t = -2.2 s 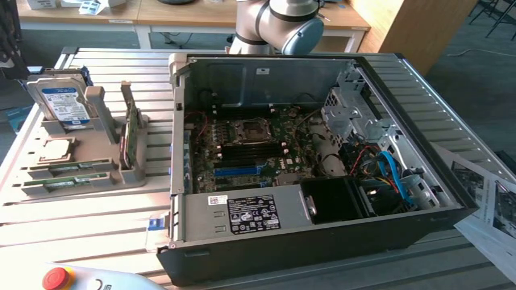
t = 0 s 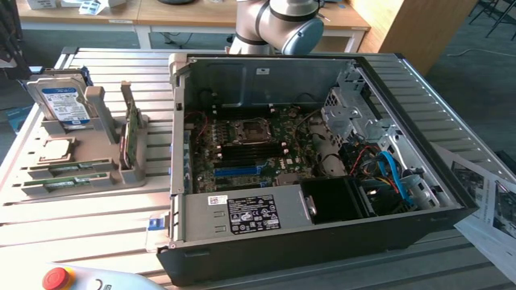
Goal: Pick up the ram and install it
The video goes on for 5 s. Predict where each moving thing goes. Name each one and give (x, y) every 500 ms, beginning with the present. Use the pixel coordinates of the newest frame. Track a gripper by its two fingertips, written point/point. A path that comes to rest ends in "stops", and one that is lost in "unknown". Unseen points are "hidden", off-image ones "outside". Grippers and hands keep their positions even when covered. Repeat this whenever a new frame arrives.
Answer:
gripper: (25, 80)/(25, 80) (26, 80)/(26, 80) (26, 80)/(26, 80) (26, 80)/(26, 80) (27, 82)/(27, 82) (29, 84)/(29, 84) (31, 87)/(30, 87) (33, 91)/(32, 91) (35, 94)/(35, 94) (38, 99)/(38, 99) (40, 103)/(40, 103)

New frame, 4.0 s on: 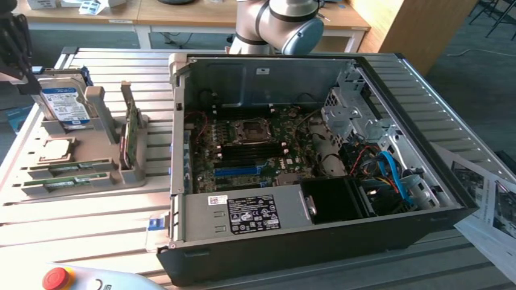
gripper: (35, 94)/(35, 94) (38, 99)/(38, 99) (40, 103)/(40, 103) (43, 107)/(43, 107) (45, 110)/(45, 110) stops

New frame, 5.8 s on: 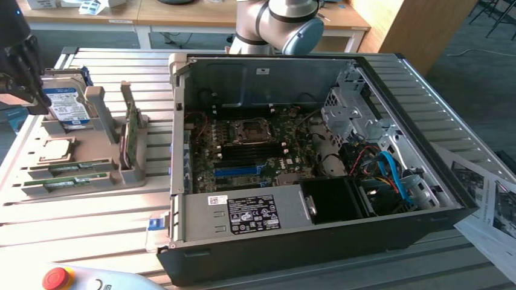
gripper: (45, 108)/(43, 115) (44, 110)/(42, 117) (44, 112)/(41, 118) (43, 113)/(41, 120) (42, 114)/(40, 121) (42, 115)/(40, 121) (43, 115)/(40, 122) (44, 117)/(41, 124) (45, 119)/(43, 125) (46, 121)/(44, 127) (48, 123)/(45, 130)

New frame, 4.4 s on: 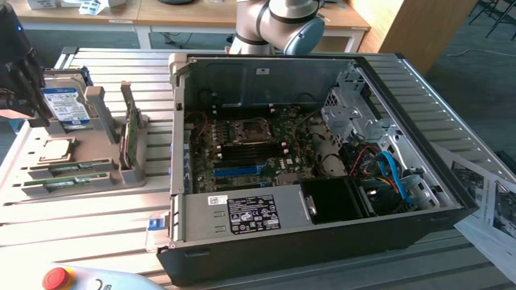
gripper: (46, 120)/(44, 127) (47, 122)/(45, 129) (49, 124)/(47, 131) (50, 126)/(48, 133) (51, 128)/(49, 135) (53, 131)/(51, 137) (54, 133)/(52, 140) (56, 135)/(54, 142) (57, 138)/(55, 144) (59, 140)/(57, 146) (61, 142)/(59, 149)

